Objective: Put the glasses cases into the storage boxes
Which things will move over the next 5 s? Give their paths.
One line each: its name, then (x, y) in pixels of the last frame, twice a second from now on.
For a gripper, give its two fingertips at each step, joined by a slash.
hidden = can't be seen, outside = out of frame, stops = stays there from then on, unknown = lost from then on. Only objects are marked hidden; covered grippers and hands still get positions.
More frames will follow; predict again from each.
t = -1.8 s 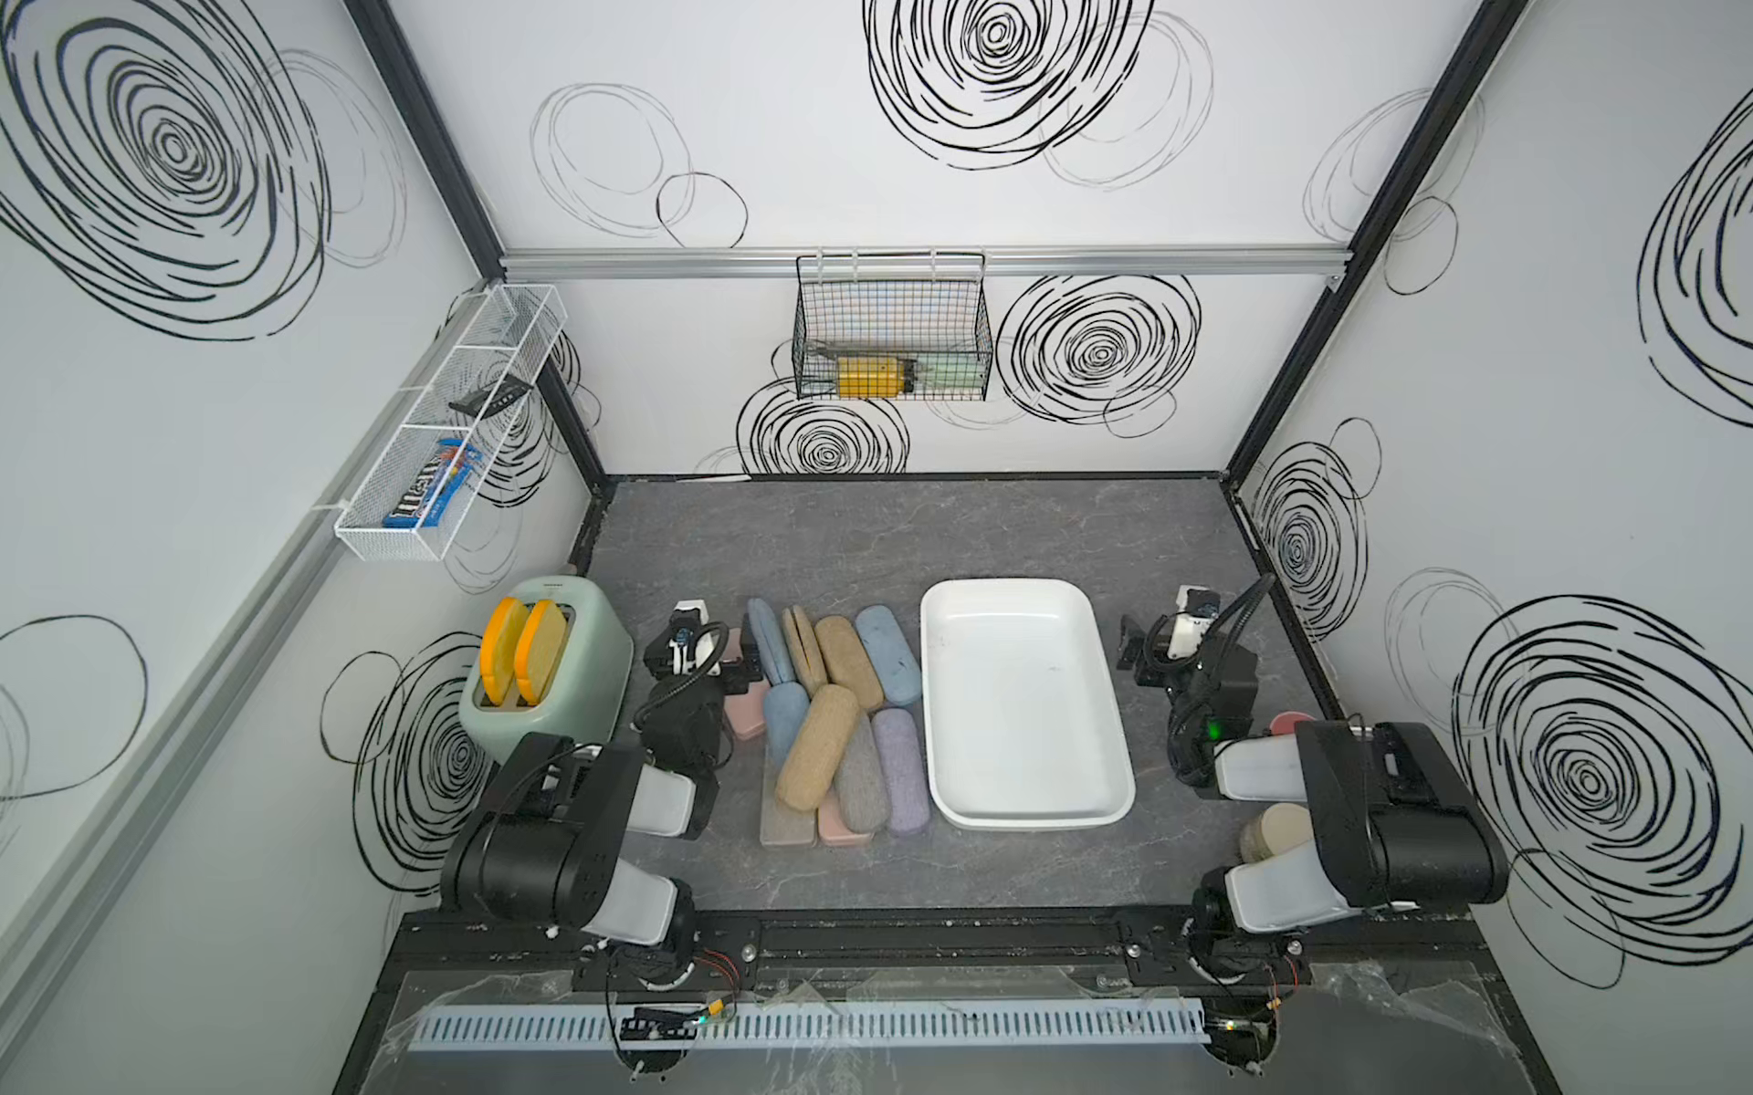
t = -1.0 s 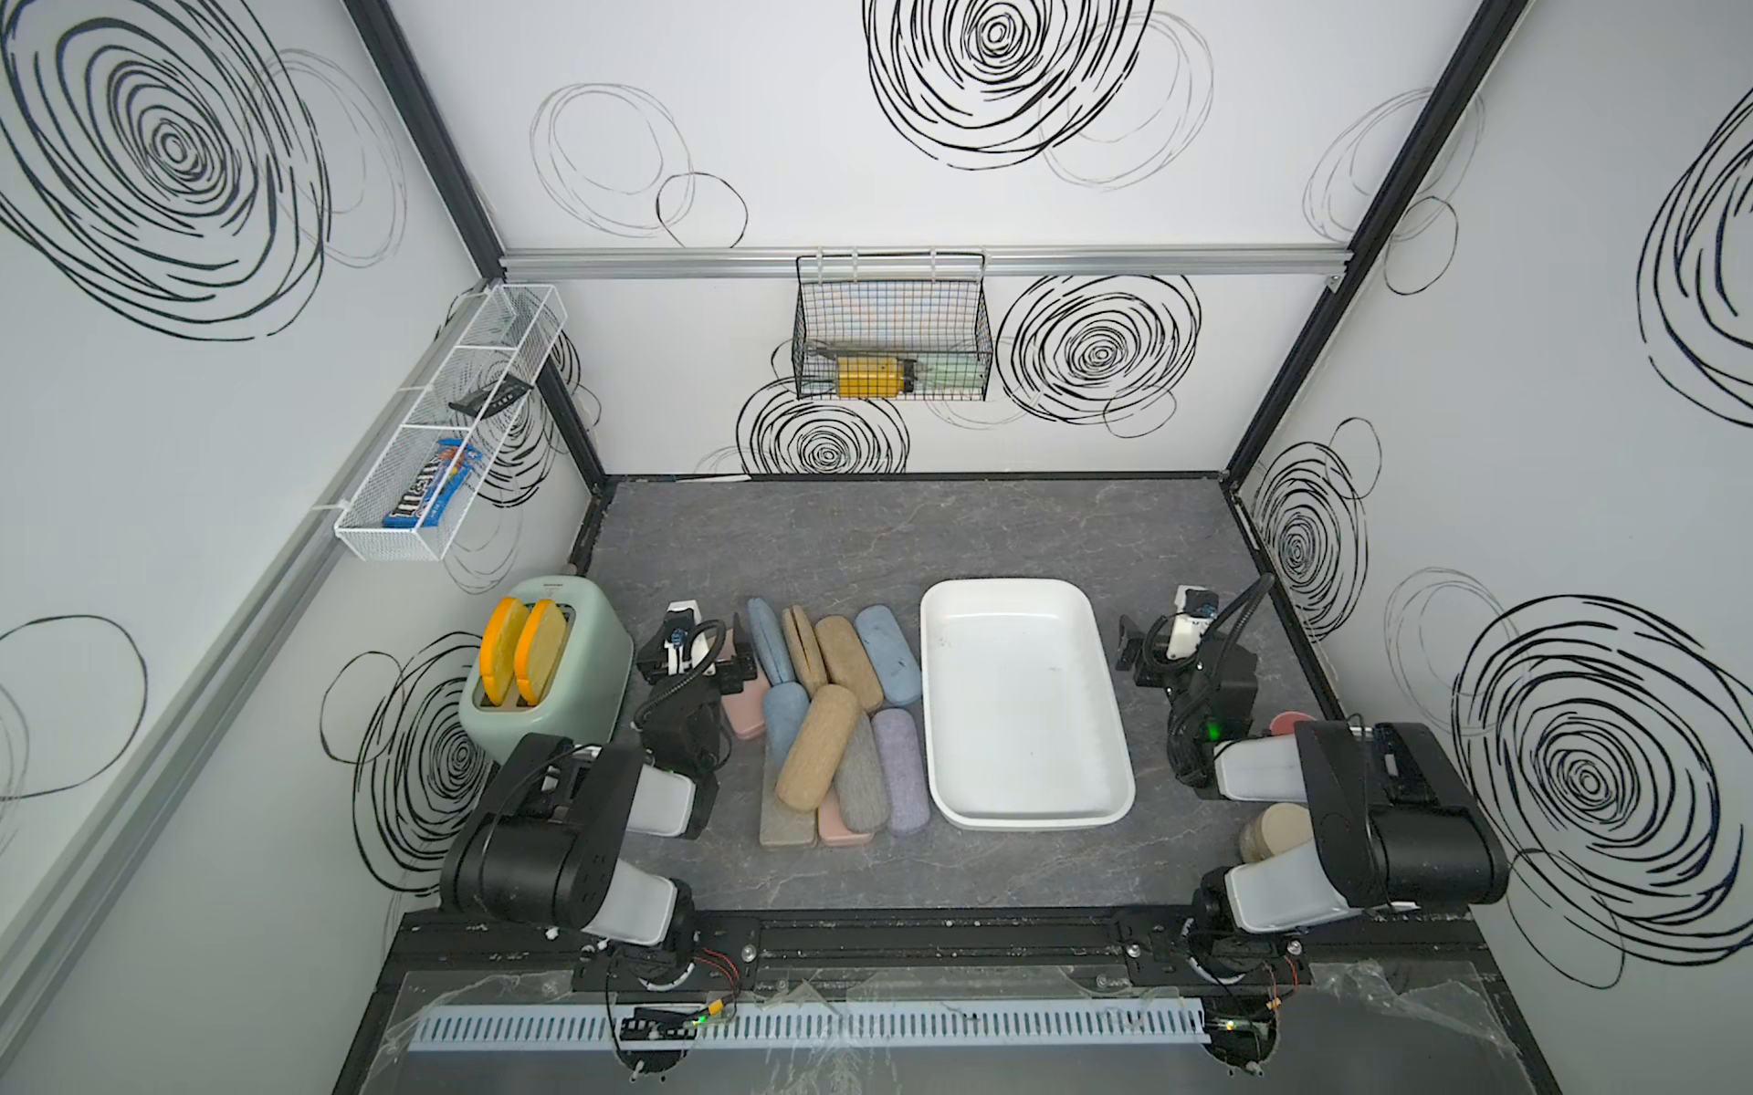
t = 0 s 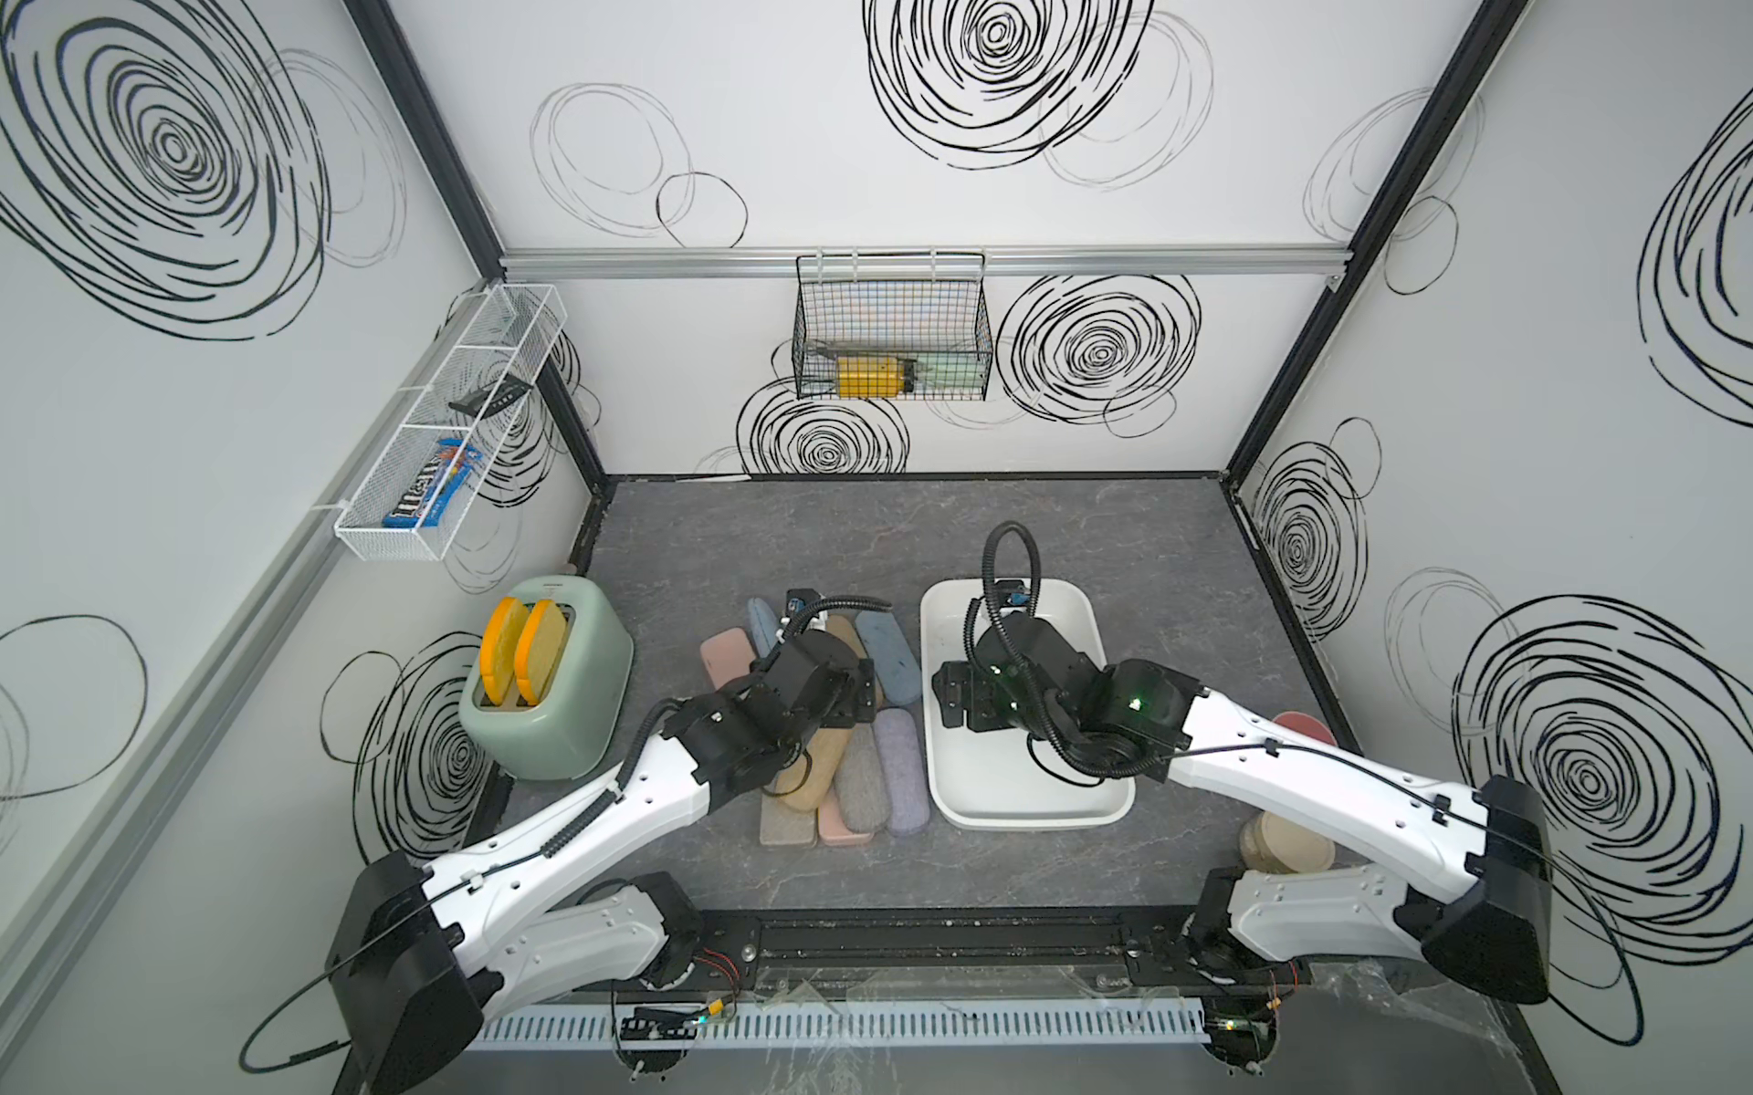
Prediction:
tan fabric glasses case: (816, 745) (816, 745) (816, 745) (818, 742) (873, 700) (966, 647) (981, 659) (966, 664) stops
left gripper: (797, 695)/(868, 704) (786, 747)/(855, 764) (790, 747)/(849, 764) (793, 741)/(846, 756) (849, 700)/(900, 711) (944, 654)/(994, 659) (959, 664)/(1008, 664) (944, 669)/(995, 667) (934, 672)/(999, 664) (936, 664)/(1007, 653) (818, 655)/(884, 644)
right gripper: (939, 695)/(997, 712) (1005, 660)/(1057, 682) (1015, 671)/(1067, 693) (1028, 674)/(1077, 698) (1063, 664)/(1108, 693) (1109, 659)/(1150, 689) (1117, 670)/(1158, 700) (1113, 675)/(1154, 706) (1114, 678)/(1155, 708) (1088, 682)/(1135, 709) (964, 724)/(1022, 742)

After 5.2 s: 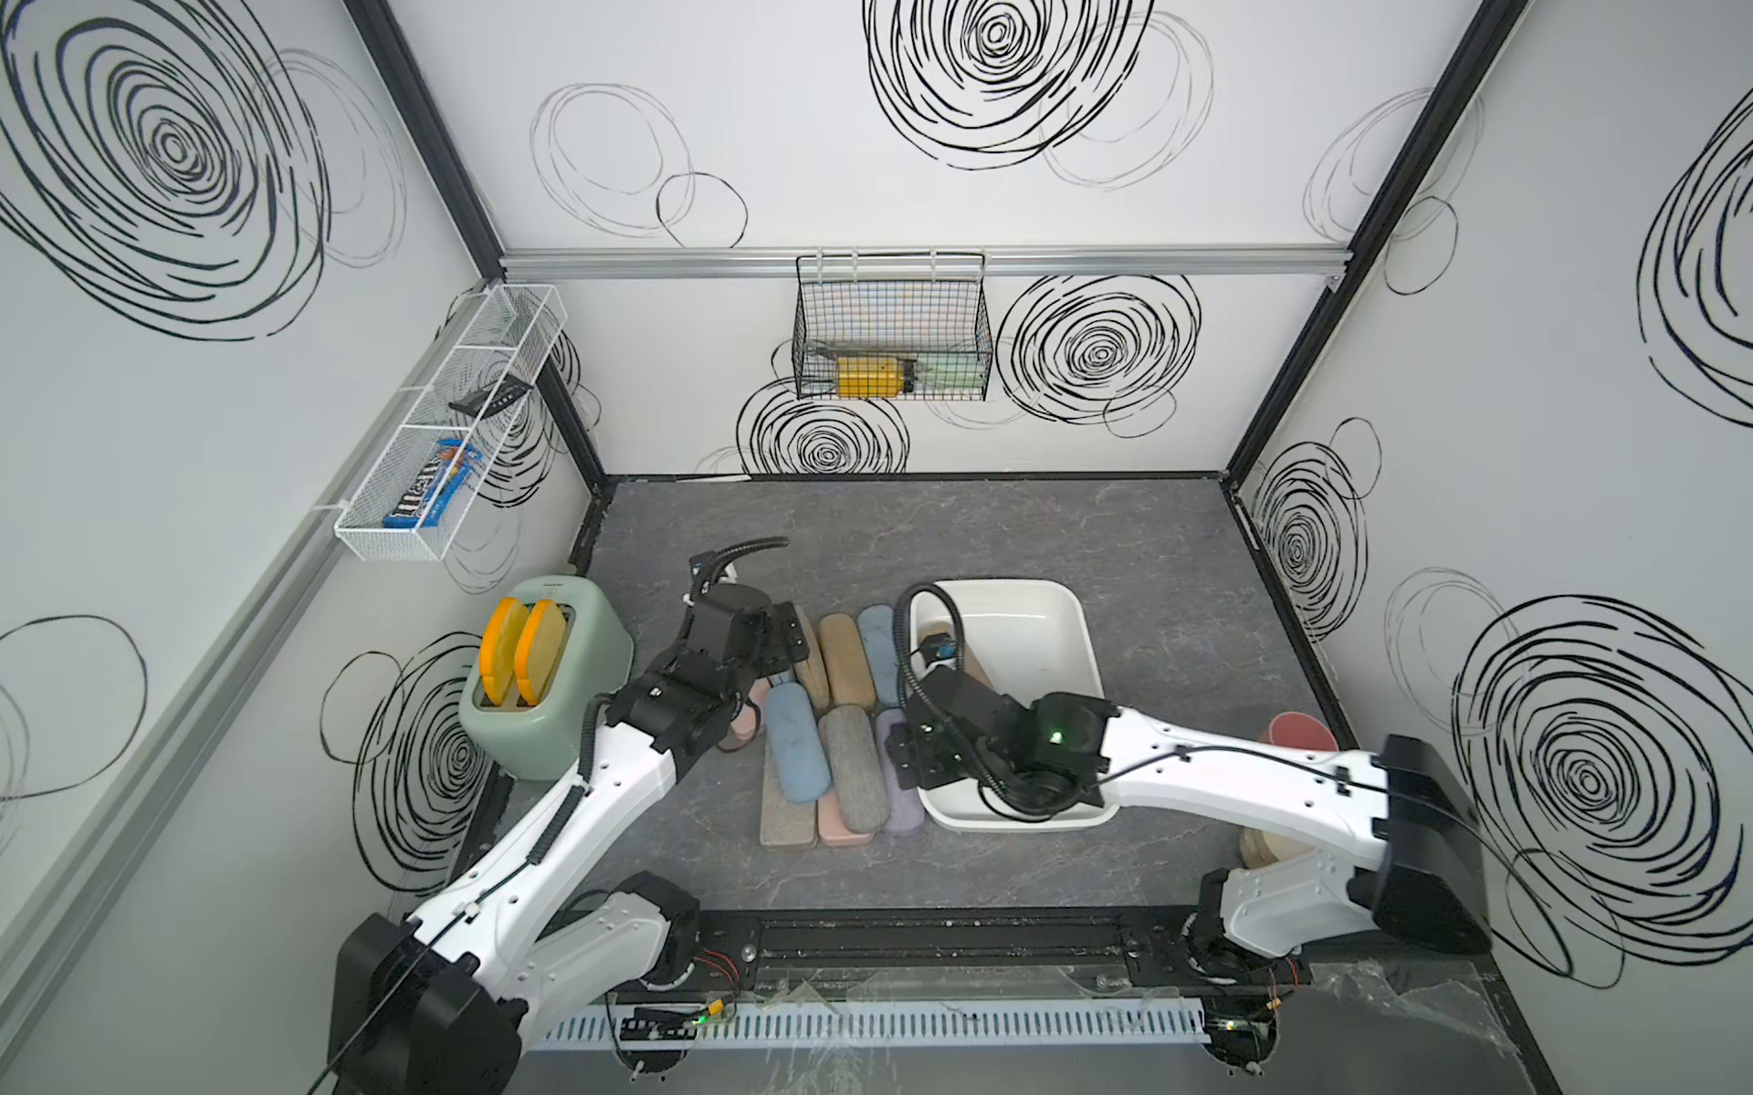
gray fabric glasses case: (855, 769) (855, 769) (855, 769) (855, 769) (855, 766) (891, 733) (1004, 675) (1034, 666) (1012, 667) (991, 660) (989, 662)
right gripper: (893, 750)/(956, 764) (811, 761)/(879, 761) (816, 766)/(885, 764) (819, 775)/(882, 769) (827, 769)/(879, 764) (866, 741)/(918, 738) (979, 691)/(1032, 688) (1012, 682)/(1061, 678) (991, 680)/(1039, 675) (972, 673)/(1019, 668) (964, 673)/(1027, 668)

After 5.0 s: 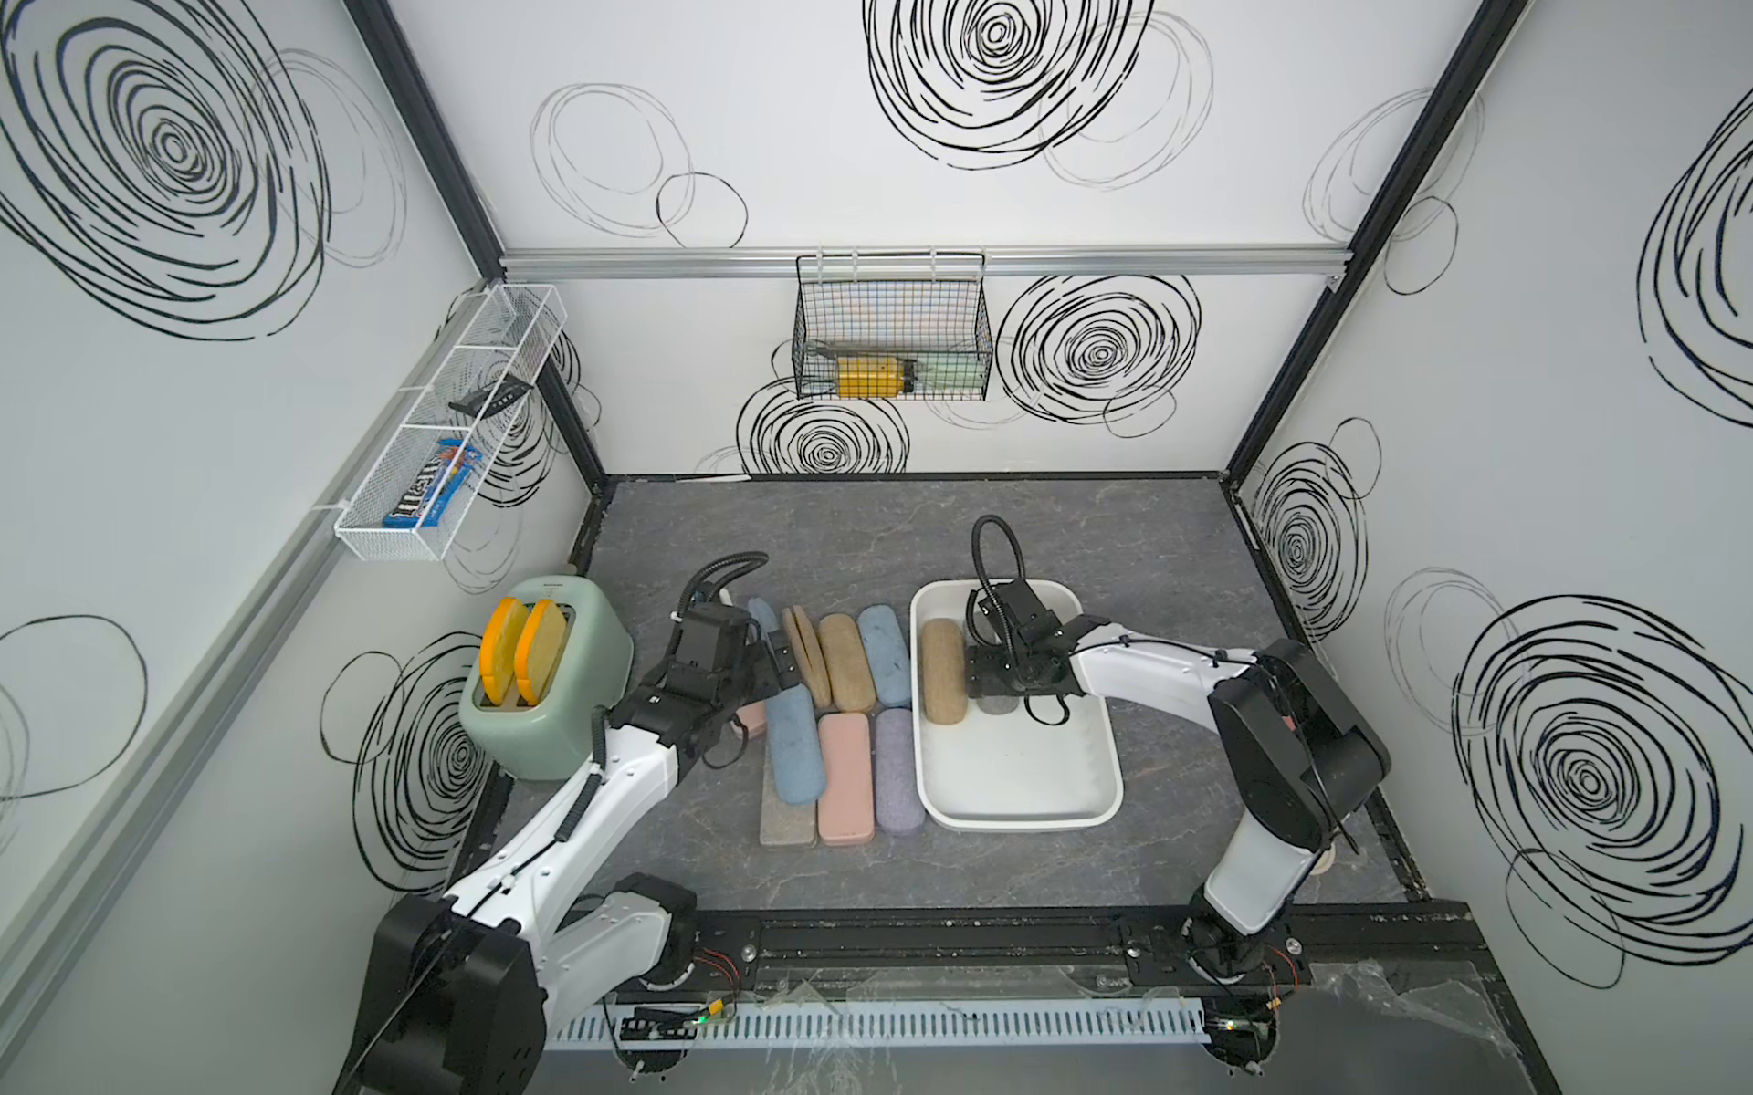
blue fabric glasses case: (794, 742) (794, 742) (794, 742) (794, 742) (794, 742) (794, 742) (794, 742) (794, 742) (798, 737) (841, 706) (962, 688)
left gripper: (723, 671)/(789, 660) (731, 676)/(797, 668) (771, 726)/(842, 728) (764, 751)/(832, 751) (762, 756)/(829, 756) (764, 758)/(827, 758) (770, 756)/(822, 753) (770, 756)/(822, 753) (774, 749)/(826, 747) (816, 722)/(868, 722) (938, 699)/(990, 697)
right gripper: (964, 673)/(1027, 668) (956, 662)/(1024, 660) (985, 667)/(1047, 673) (993, 678)/(1053, 687) (1000, 683)/(1060, 695) (1016, 679)/(1071, 695) (1024, 676)/(1077, 695) (1030, 676)/(1082, 695) (1040, 673)/(1089, 696) (1062, 673)/(1107, 698) (1114, 673)/(1155, 702)

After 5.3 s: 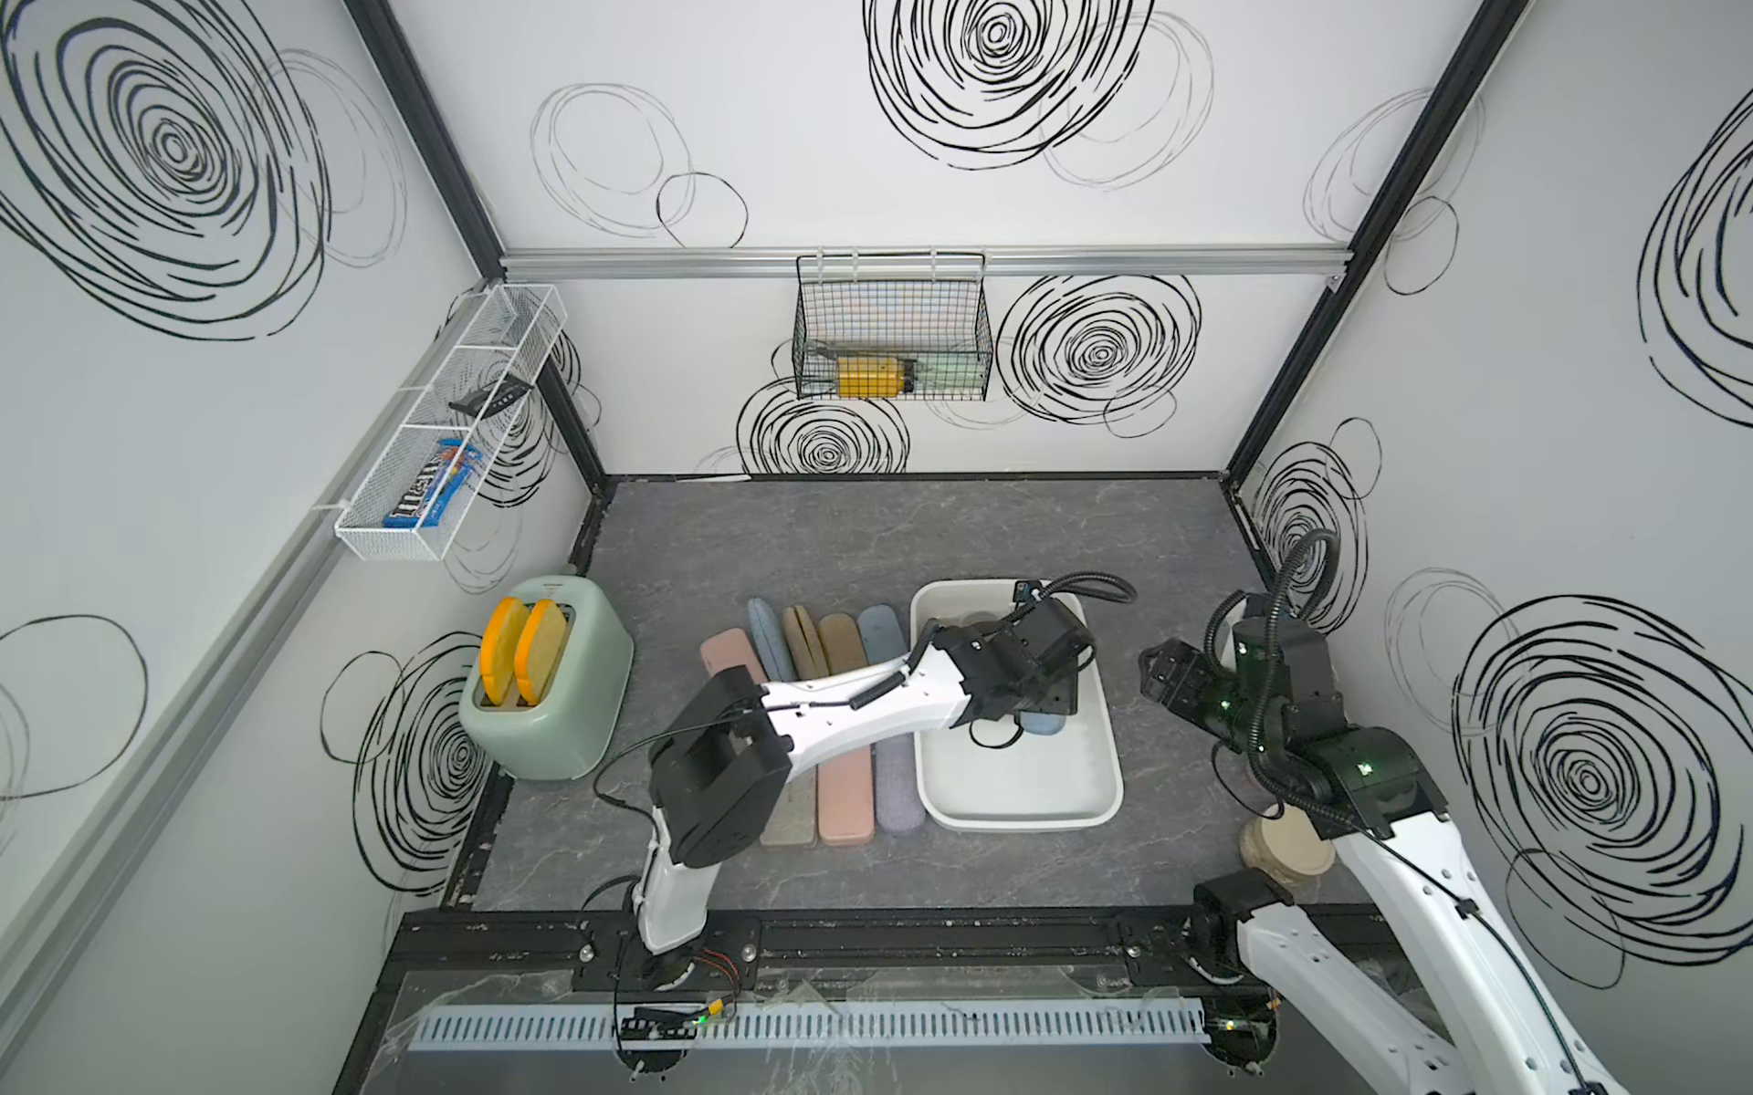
left gripper: (1011, 684)/(1063, 682) (1038, 673)/(1087, 668) (1026, 666)/(1077, 660) (1014, 660)/(1072, 654) (922, 637)/(989, 632) (791, 629)/(858, 621) (693, 679)/(756, 662) (704, 686)/(767, 669) (712, 683)/(775, 666) stops
right gripper: (1145, 673)/(1183, 704) (1139, 679)/(1178, 709) (1139, 680)/(1178, 711) (1139, 682)/(1178, 712) (1065, 705)/(1115, 727) (949, 728)/(1013, 740) (840, 703)/(905, 706) (825, 668)/(887, 661) (822, 668)/(882, 662) (818, 670)/(875, 664) (818, 669)/(868, 664)

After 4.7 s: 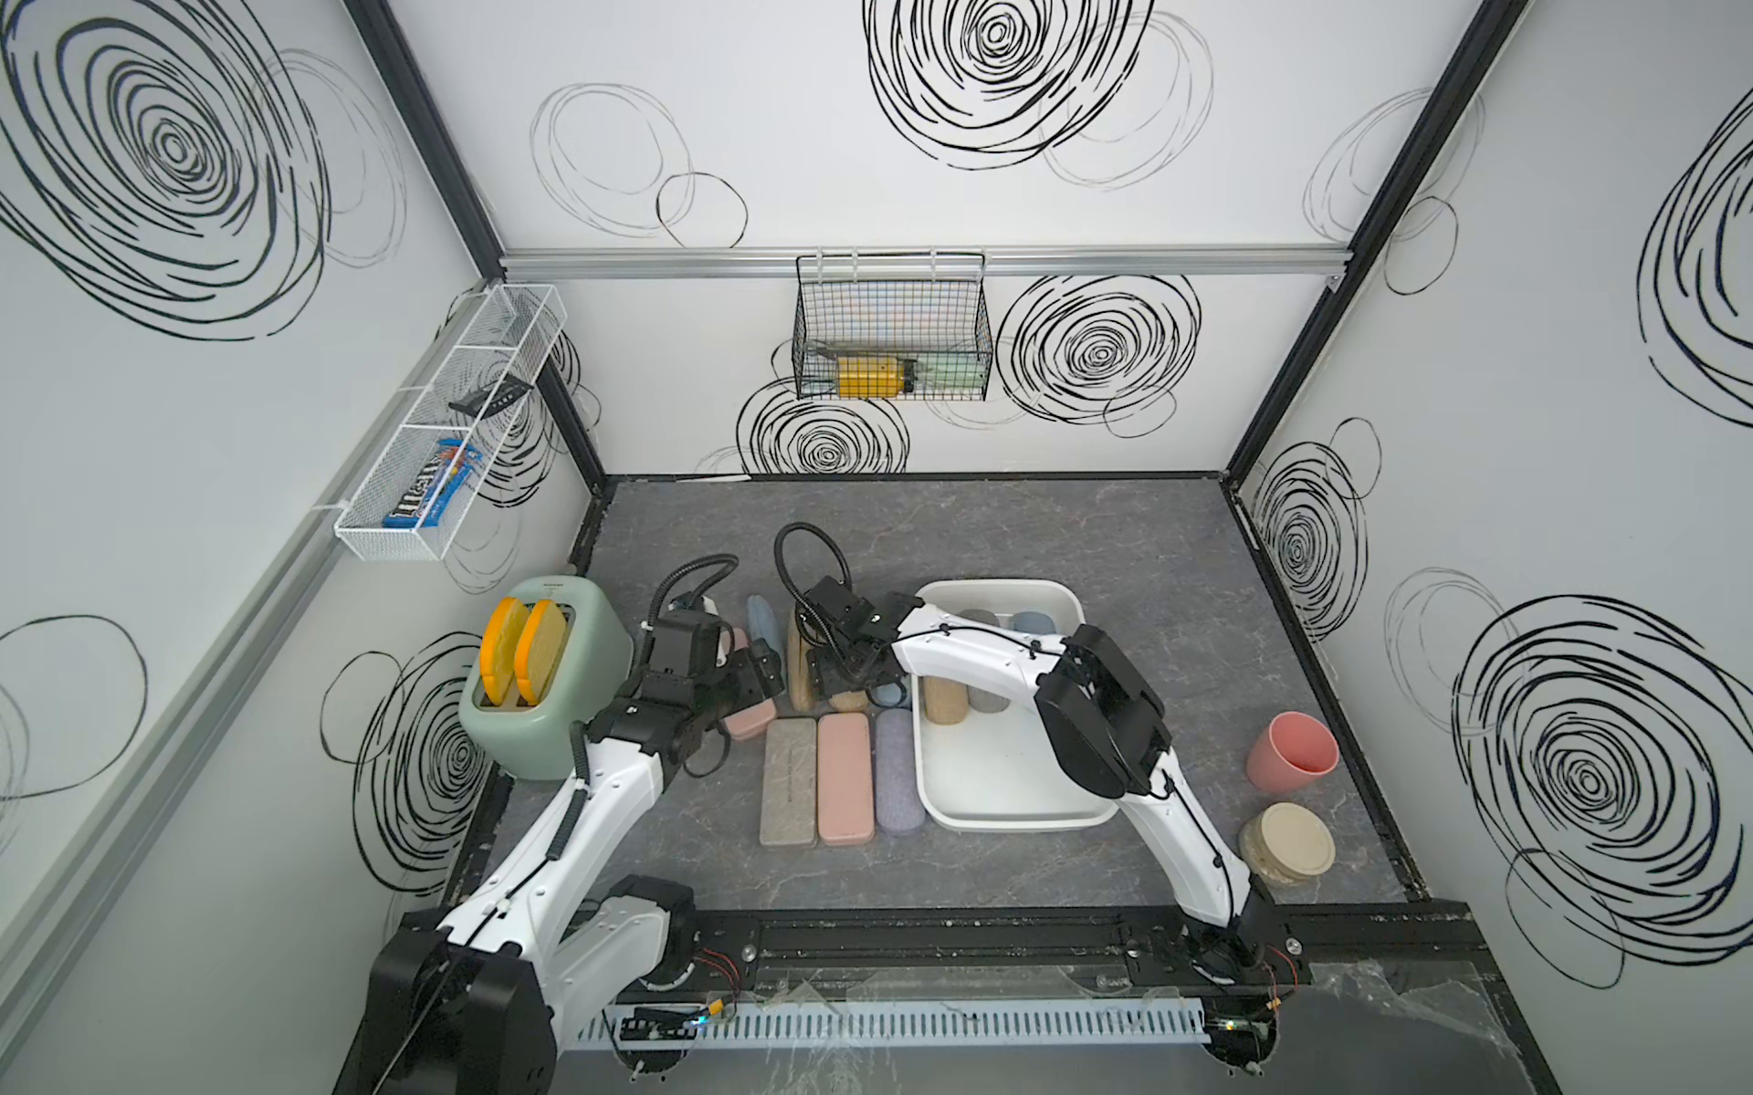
tan fabric glasses case: (844, 662) (841, 660) (868, 641) (984, 711) (1043, 748) (1056, 758) stops
left gripper: (718, 682)/(781, 665) (718, 682)/(781, 665) (709, 684)/(772, 668) (711, 684)/(774, 668) (713, 684)/(776, 668) (717, 684)/(780, 668) (721, 684)/(784, 670) (725, 686)/(788, 673) (751, 679)/(814, 667) (808, 657)/(871, 652) (852, 662)/(912, 660)
right gripper: (816, 671)/(871, 665) (819, 668)/(866, 662) (844, 654)/(893, 652) (961, 727)/(1012, 724) (1021, 760)/(1073, 757) (1034, 765)/(1086, 762) (1036, 766)/(1088, 764) (1030, 761)/(1091, 760) (1027, 741)/(1094, 747) (1033, 717)/(1096, 731) (1035, 720)/(1096, 736)

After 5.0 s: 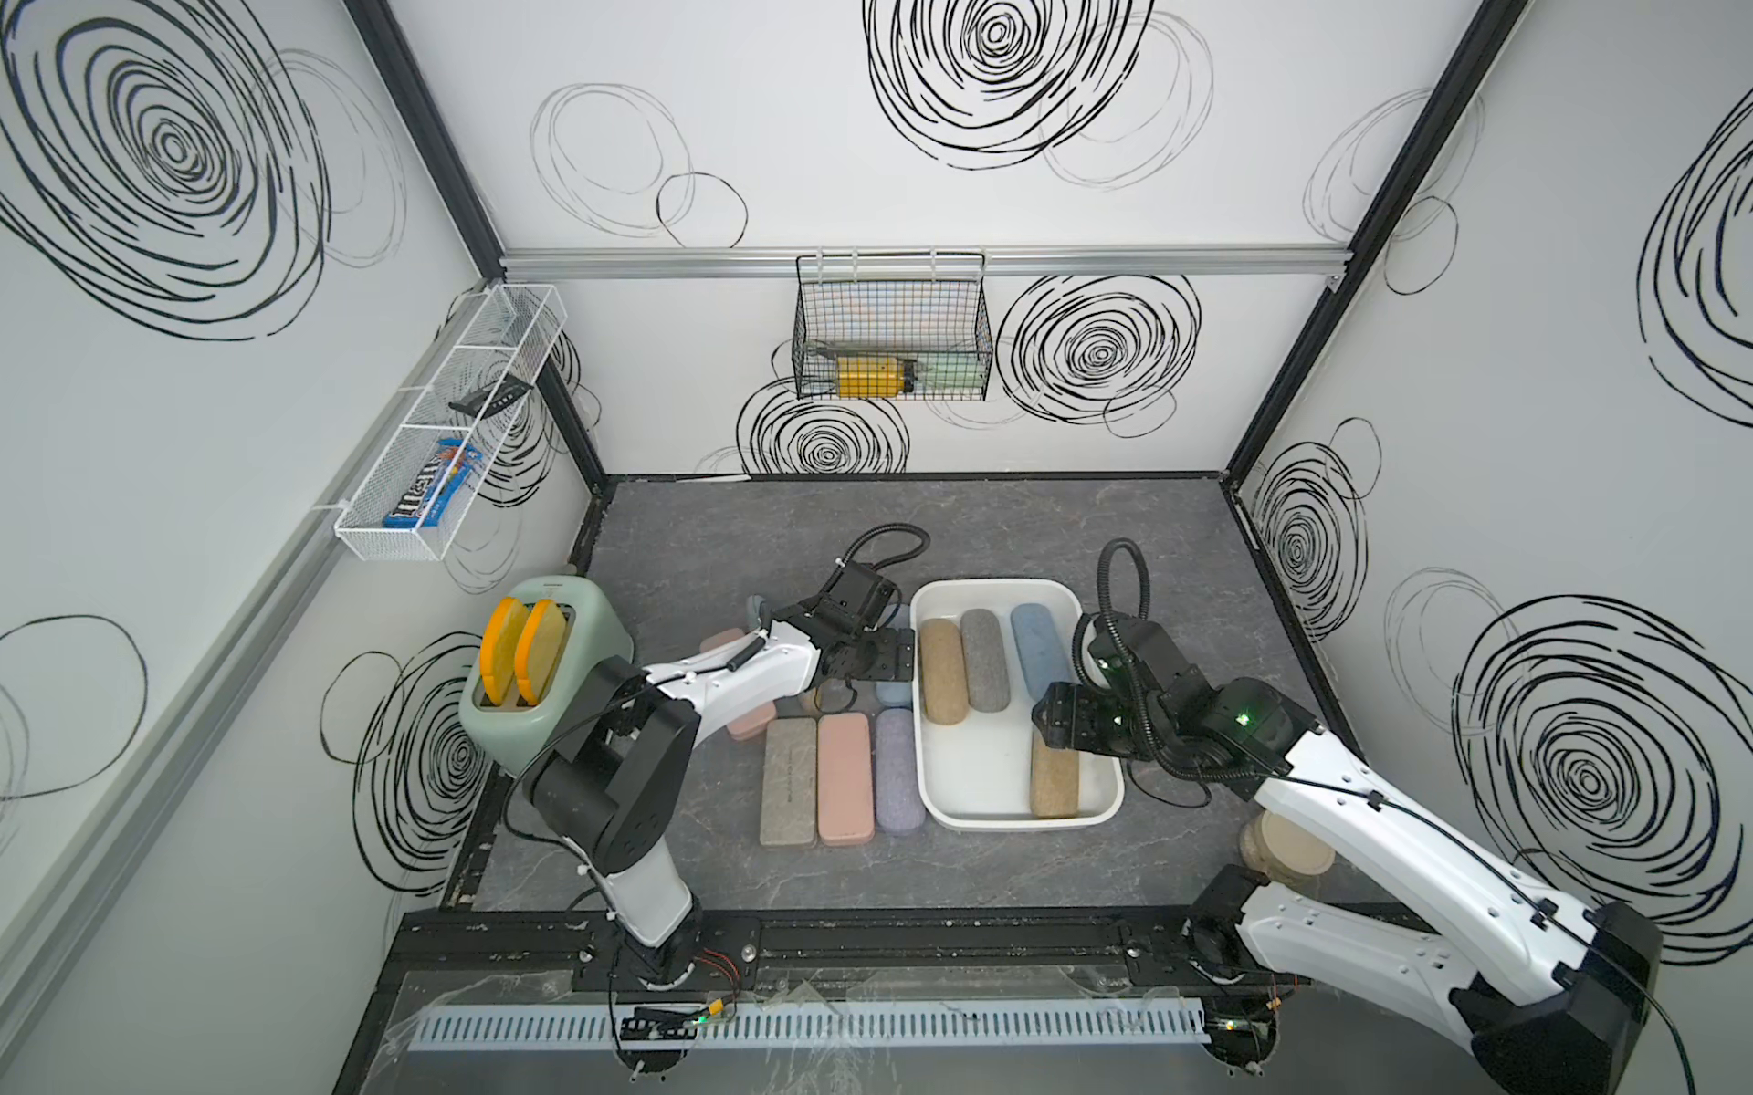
blue fabric glasses case: (893, 654) (893, 654) (882, 649) (882, 649) (881, 649) (874, 649) (871, 646) (871, 632) (932, 661) (992, 792) (1003, 775)
left gripper: (852, 662)/(912, 660) (860, 660)/(918, 657) (852, 654)/(909, 654) (863, 649)/(920, 649) (854, 650)/(908, 650) (849, 654)/(901, 654) (849, 652)/(896, 652) (846, 638)/(896, 641) (905, 679)/(955, 684) (967, 794)/(1022, 799) (981, 775)/(1033, 777)
right gripper: (1035, 720)/(1096, 736) (1035, 720)/(1096, 736) (1033, 720)/(1093, 736) (1035, 720)/(1096, 736) (1035, 720)/(1096, 736) (1035, 720)/(1096, 736) (1038, 717)/(1098, 736) (1049, 712)/(1104, 734) (1096, 699)/(1139, 732) (1120, 702)/(1161, 737) (1131, 706)/(1170, 742)

